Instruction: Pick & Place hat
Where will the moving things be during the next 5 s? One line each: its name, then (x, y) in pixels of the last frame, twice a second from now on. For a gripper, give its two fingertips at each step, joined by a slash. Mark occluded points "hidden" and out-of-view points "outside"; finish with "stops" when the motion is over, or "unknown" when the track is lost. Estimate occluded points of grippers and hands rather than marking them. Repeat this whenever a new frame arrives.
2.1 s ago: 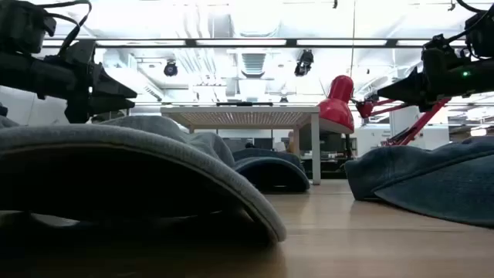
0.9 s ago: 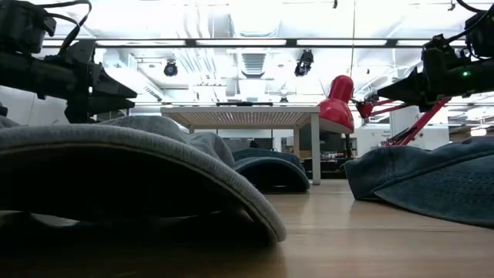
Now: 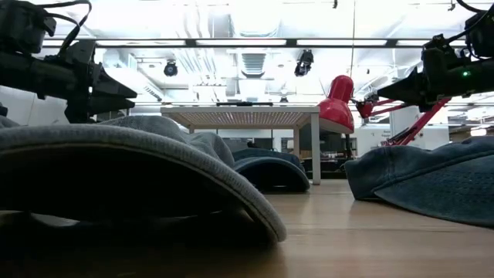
robot's right gripper: (377, 94)/(377, 94) (377, 93)/(377, 93) (383, 43)/(383, 43) (383, 44)/(383, 44) (422, 98)/(422, 98) (427, 122)/(429, 124) (420, 118)/(436, 127) (403, 131)/(432, 144) (400, 146)/(430, 155) (398, 179)/(424, 184) (404, 191)/(428, 193)

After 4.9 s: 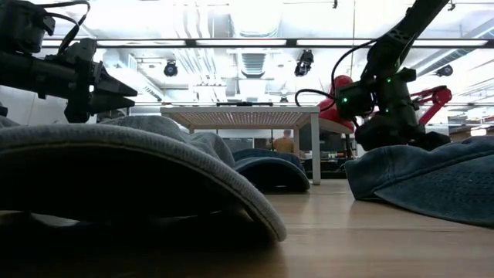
dark blue baseball cap: hidden hidden hidden (405, 148) (340, 35) (283, 54) (290, 89) (288, 89) (286, 93) stops
robot's right gripper: (406, 194)/(431, 195) (395, 184)/(415, 187) (401, 188)/(413, 189) (422, 154)/(423, 154) (321, 16)/(321, 18) (280, 53)/(281, 54) (285, 89)/(286, 89) (281, 89)/(283, 90) (277, 95)/(280, 96) (279, 91)/(286, 95) (281, 74)/(290, 81)

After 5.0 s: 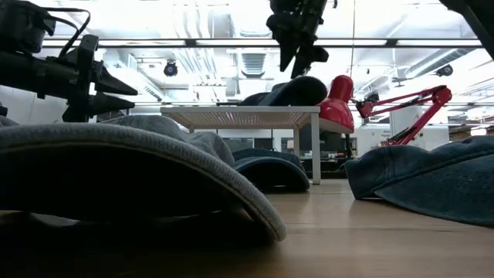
dark blue baseball cap: (285, 93) (278, 96) stops
robot's right gripper: (281, 72)/(290, 79) (269, 66)/(277, 73) (241, 76)/(247, 83) (240, 101)/(245, 104) (244, 101)/(251, 104) (245, 75)/(250, 79) (295, 23)/(298, 34) (408, 35)/(409, 49) (473, 76)/(463, 99) (461, 104)/(455, 124) (461, 146)/(458, 159)

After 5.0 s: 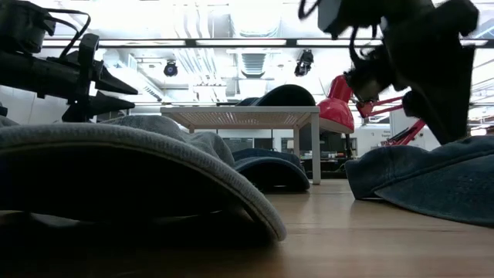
blue denim baseball cap: (440, 181) (436, 185) (426, 153) (384, 22) (318, 7) (290, 40) (281, 63) (281, 79) (282, 84) stops
robot's right gripper: (457, 141)/(455, 155) (461, 203)/(456, 205) (438, 172)/(437, 173) outside outside (288, 36)/(289, 36) (283, 59)/(283, 59) (279, 76)/(280, 78) (283, 77)/(285, 80) (282, 74)/(285, 79) (285, 46)/(289, 54)

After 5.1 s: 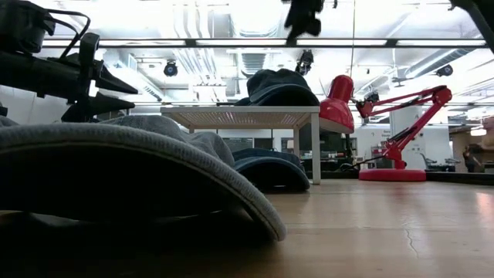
blue denim baseball cap: (266, 171) (266, 171) (266, 171) (266, 171) (266, 171) (266, 171) (269, 171) (299, 174) (370, 174) stops
robot's left gripper: (132, 104)/(135, 92) (132, 104)/(135, 92) (132, 104)/(135, 93) (131, 105)/(134, 98) (127, 98)/(130, 93) (122, 96)/(124, 91) stops
robot's right gripper: (284, 30)/(287, 41) outside/(279, 5) (266, 11)/(273, 29) (253, 54)/(262, 66) (235, 75)/(250, 84) (244, 114)/(259, 118) (243, 148)/(254, 148) (278, 170)/(286, 169) (357, 115)/(359, 116) (363, 82)/(366, 85) (336, 63)/(339, 67)

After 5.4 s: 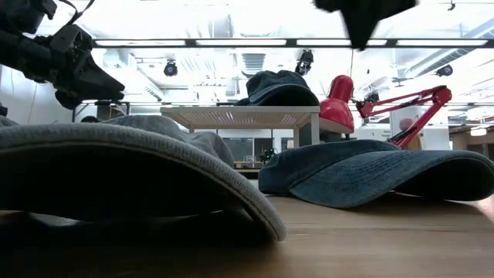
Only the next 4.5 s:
blue denim baseball cap: (370, 174) (370, 174) (370, 174) (370, 174) (370, 174) (370, 174) (373, 174) (377, 158) (335, 81) (293, 5)
robot's right gripper: (357, 48)/(362, 50) (356, 47)/(363, 52) (360, 68)/(382, 80) (341, 84)/(375, 100) (334, 120)/(364, 129) (332, 156)/(362, 161) (345, 213)/(375, 211) (355, 163)/(356, 163) (302, 20)/(302, 20) outside

